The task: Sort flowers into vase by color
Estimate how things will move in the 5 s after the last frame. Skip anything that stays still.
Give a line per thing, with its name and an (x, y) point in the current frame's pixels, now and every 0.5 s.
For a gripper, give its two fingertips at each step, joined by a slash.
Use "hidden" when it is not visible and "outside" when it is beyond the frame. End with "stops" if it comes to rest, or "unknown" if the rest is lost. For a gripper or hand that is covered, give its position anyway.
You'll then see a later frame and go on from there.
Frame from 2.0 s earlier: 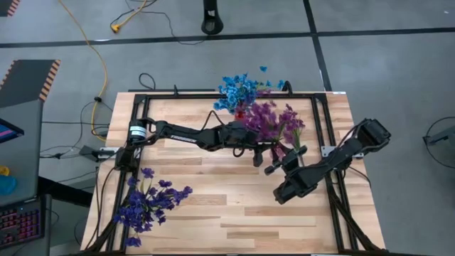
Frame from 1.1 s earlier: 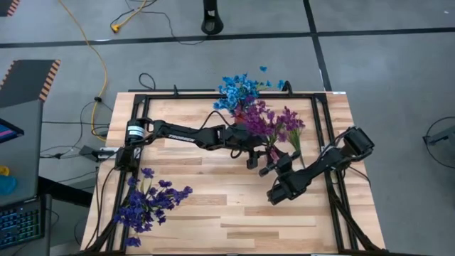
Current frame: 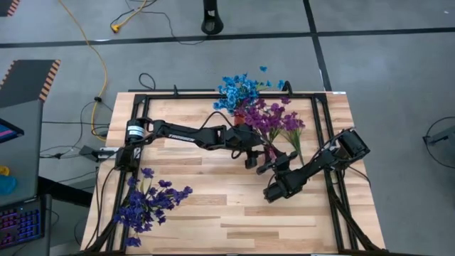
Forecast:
large magenta flower bunch: (265, 122) (265, 123) (262, 125) (262, 126) (264, 128) (265, 129) (266, 130) (269, 131) (272, 136) (281, 154) (285, 156)
robot's left gripper: (264, 142)/(265, 151) (265, 142)/(268, 150) (265, 145)/(267, 154) (263, 149)/(265, 157) (264, 151)/(266, 160) stops

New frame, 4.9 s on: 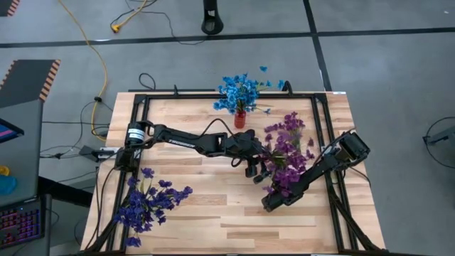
large magenta flower bunch: (286, 158) (284, 151) (281, 149) (280, 148) (280, 146) (280, 143) (274, 140) (272, 137) (280, 140) (284, 143) (287, 145)
robot's left gripper: (266, 155)/(267, 160) (265, 150)/(266, 158) (265, 150)/(266, 158) (257, 148)/(258, 156) (244, 149)/(244, 158) (232, 147)/(233, 156) stops
robot's right gripper: (258, 154)/(265, 151) (258, 152)/(264, 149) (258, 151)/(264, 148) (258, 151)/(264, 148) (258, 151)/(264, 148) (255, 154)/(265, 149) (255, 156)/(265, 150) (256, 156)/(267, 151) (260, 159)/(271, 154) (263, 160)/(274, 155) (264, 165)/(275, 159)

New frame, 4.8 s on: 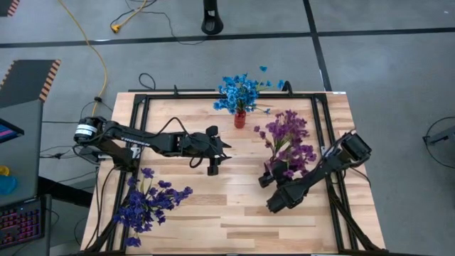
robot's right gripper: (264, 164)/(275, 158) (264, 166)/(274, 159) (269, 169)/(279, 161) (278, 172)/(288, 165) (288, 175)/(299, 168) (297, 170)/(307, 162) (297, 173)/(305, 163) (297, 165)/(307, 156) (295, 161)/(304, 152) (297, 167)/(304, 158) (299, 173)/(306, 164)

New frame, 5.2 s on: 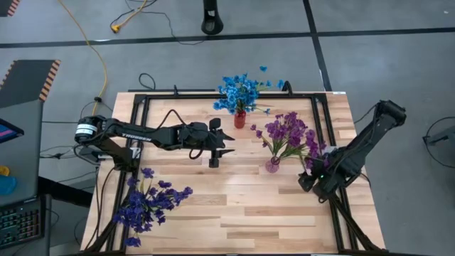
robot's right gripper: (299, 175)/(307, 167) (299, 178)/(309, 171) (300, 177)/(310, 170) (299, 178)/(310, 173) (304, 175)/(315, 169) (306, 171)/(318, 167) (306, 170)/(318, 165) (305, 166)/(317, 162) (306, 164)/(315, 162) (311, 162)/(312, 162) (305, 165)/(305, 164)

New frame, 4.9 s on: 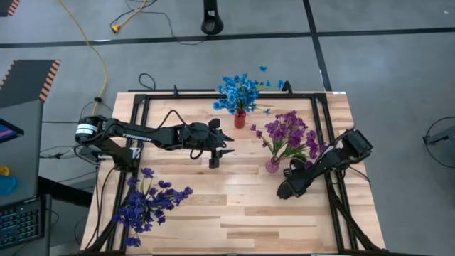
robot's right gripper: (305, 164)/(306, 164) (300, 170)/(301, 170) (298, 180)/(298, 180) (302, 181)/(303, 181) (299, 184)/(300, 183) (297, 183)/(302, 180) (294, 181)/(300, 178) (295, 177)/(299, 176) (293, 172)/(293, 172) (296, 168)/(296, 168) (295, 167)/(295, 167)

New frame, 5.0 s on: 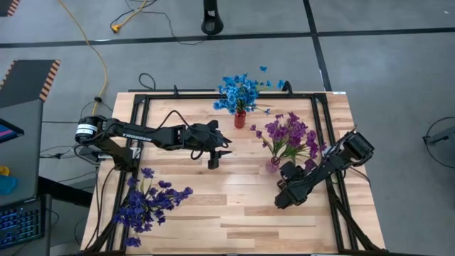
small magenta flower bunch: (292, 139) (292, 139) (291, 141) (291, 143) (291, 143) (291, 143) (290, 143) (285, 146) (279, 156) (281, 167) (286, 176)
robot's right gripper: (295, 167)/(295, 167) (295, 167)/(295, 167) (293, 169)/(293, 169) (289, 181)/(289, 181) (295, 175)/(297, 174) (294, 175)/(299, 171) (295, 178)/(297, 176) (297, 185)/(299, 183) (300, 192)/(301, 192) (305, 199)/(306, 199) (306, 211)/(306, 211)

